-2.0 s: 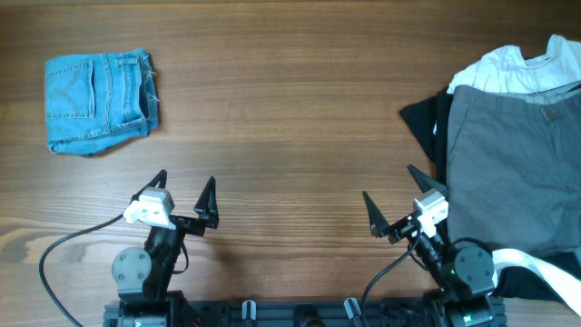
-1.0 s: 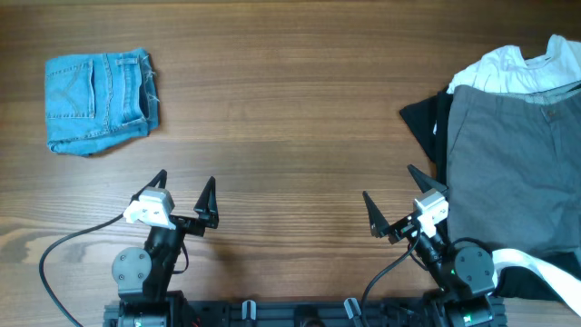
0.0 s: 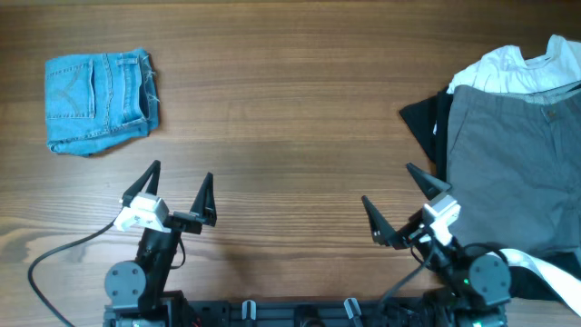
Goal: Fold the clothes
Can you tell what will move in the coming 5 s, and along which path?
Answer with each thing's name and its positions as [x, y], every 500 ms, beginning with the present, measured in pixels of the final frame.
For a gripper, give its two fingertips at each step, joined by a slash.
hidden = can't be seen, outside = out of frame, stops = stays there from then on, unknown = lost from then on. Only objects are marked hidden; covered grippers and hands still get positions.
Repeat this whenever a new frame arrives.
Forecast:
grey shorts: [517, 171] [517, 171] [517, 171] [517, 171] [517, 172] [518, 172] [517, 171] [517, 171] [517, 171] [522, 171] [454, 159]
robot's left gripper: [159, 161]/[207, 173] [147, 140]/[197, 141] [155, 117]/[201, 110] [162, 117]/[202, 112] [163, 118]/[201, 113] [163, 119]/[202, 114] [161, 120]/[204, 113] [161, 120]/[204, 114] [161, 120]/[204, 114] [161, 119]/[201, 114] [99, 110]/[158, 104]
robot's right gripper: [364, 198]/[407, 167] [355, 159]/[399, 139] [384, 94]/[428, 101] [460, 95]/[483, 109] [449, 113]/[466, 121] [476, 118]/[480, 120] [470, 101]/[493, 114] [451, 101]/[477, 112] [469, 107]/[476, 110] [490, 86]/[490, 86] [353, 42]/[357, 41]

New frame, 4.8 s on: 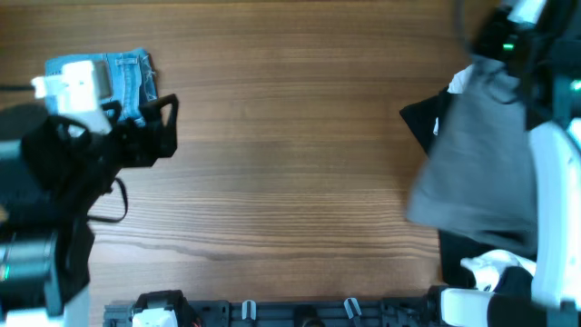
grey shorts: [490, 163] [399, 153] [392, 154] [392, 154] [392, 154] [380, 153] [320, 142] [256, 128] [255, 128] [262, 130] [277, 133]
robot's left gripper: [121, 104]/[173, 100] [90, 111]/[152, 102] [179, 84]/[220, 84] [286, 89]/[315, 103] [305, 109]/[326, 122] [315, 118]/[315, 118] [197, 97]/[197, 97] [152, 93]/[172, 86] [131, 112]/[163, 101] [124, 133]/[160, 122] [125, 145]/[161, 134]
robot's right gripper: [476, 17]/[476, 17] [209, 148]/[241, 123] [319, 72]/[364, 66] [377, 102]/[423, 106] [378, 105]/[425, 110] [380, 104]/[426, 109] [379, 104]/[427, 109] [374, 114]/[413, 120] [365, 151]/[395, 152] [371, 148]/[373, 148] [403, 143]/[430, 145]

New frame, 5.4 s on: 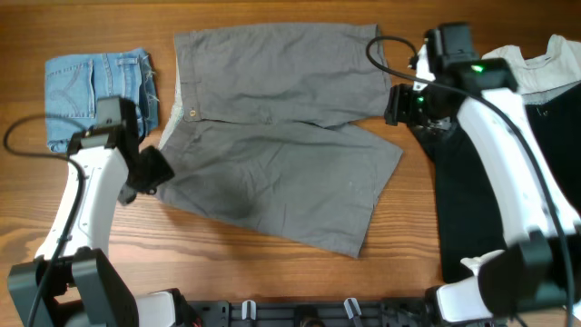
robot's left gripper: [138, 192]/[164, 177] [145, 199]/[165, 183] [159, 195]/[160, 195] [163, 195]/[163, 194] [164, 196]/[165, 195] [163, 198]/[167, 195] [162, 198]/[168, 195] [161, 199]/[169, 194] [159, 201]/[171, 192] [159, 201]/[171, 192] [159, 203]/[185, 184]
robot's right gripper: [388, 117]/[416, 121] [384, 143]/[413, 149] [374, 186]/[400, 192] [346, 243]/[373, 245] [345, 252]/[370, 259] [347, 248]/[369, 254] [346, 234]/[377, 242] [350, 239]/[375, 247] [344, 245]/[368, 254] [363, 249]/[368, 251] [368, 236]/[373, 237]

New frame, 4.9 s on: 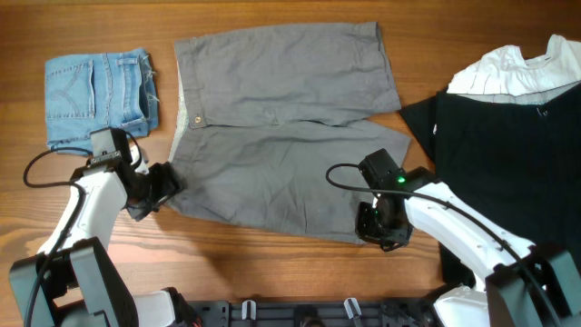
grey shorts: [285, 134] [285, 134] [285, 134] [286, 134] [288, 136] [282, 134] [271, 131] [269, 136] stops
robot's left gripper: [157, 203]/[184, 184] [160, 202]/[172, 194] [167, 201]/[167, 201] [167, 202]/[167, 202] [167, 202]/[167, 201] [167, 197]/[167, 197] [128, 203]/[128, 203] [115, 182]/[115, 182] [123, 134]/[123, 134] [115, 138]/[141, 115] [143, 154]/[160, 141]
robot's right gripper: [368, 236]/[373, 237] [368, 235]/[373, 236] [362, 233]/[385, 240] [376, 237]/[393, 244] [378, 242]/[382, 244] [390, 217]/[391, 217] [411, 169]/[411, 169] [394, 118]/[395, 118] [371, 89]/[372, 90] [341, 60]/[376, 68] [369, 98]/[400, 103]

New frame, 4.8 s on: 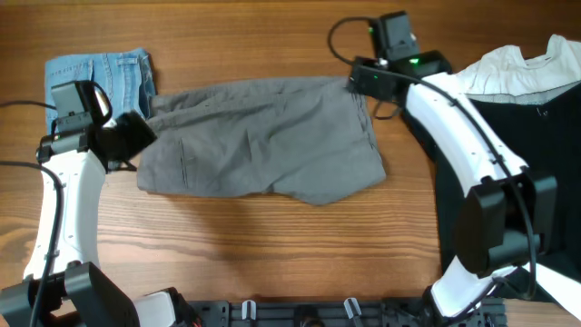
grey shorts: [267, 140] [267, 140] [267, 140] [267, 140] [267, 140] [267, 140] [267, 140] [267, 139] [280, 132] [285, 129] [301, 119]
robot's left gripper: [129, 151]/[151, 133] [160, 160]/[181, 149] [164, 159]/[188, 147] [163, 158]/[188, 145] [163, 157]/[189, 145] [162, 156]/[189, 143] stops
robot's right gripper: [363, 84]/[399, 92] [349, 69]/[369, 68] [342, 86]/[360, 85] [340, 82]/[357, 81] [345, 89]/[359, 88] [340, 79]/[358, 75] [341, 79]/[356, 76] [348, 81]/[348, 80] [366, 48]/[367, 48] [377, 76]/[377, 76] [380, 30]/[387, 29]

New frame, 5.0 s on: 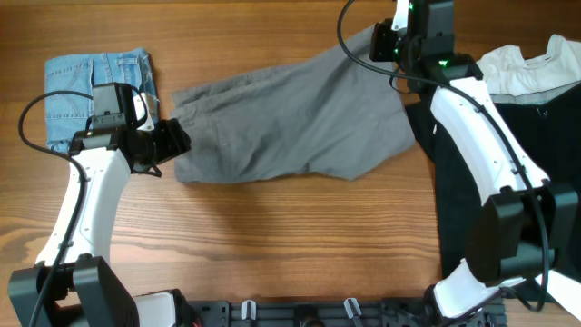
grey shorts: [301, 119] [296, 122] [296, 122] [292, 121] [295, 129] [297, 134] [293, 134] [285, 135] [277, 135] stops
robot's left gripper: [161, 153]/[189, 139] [161, 146]/[186, 134] [187, 134]/[188, 133] [191, 135]/[195, 134] [185, 136]/[187, 135] [194, 109]/[201, 106] [210, 129]/[210, 129] [184, 133]/[186, 132] [226, 162]/[226, 162] [203, 174]/[203, 174] [221, 117]/[224, 116]
robot's right gripper: [380, 30]/[387, 29] [371, 74]/[394, 75] [382, 135]/[394, 138] [386, 155]/[406, 164] [411, 196]/[411, 196] [402, 158]/[433, 169] [382, 145]/[402, 149] [339, 161]/[356, 160] [349, 176]/[349, 176] [384, 185]/[384, 185] [331, 111]/[332, 111]

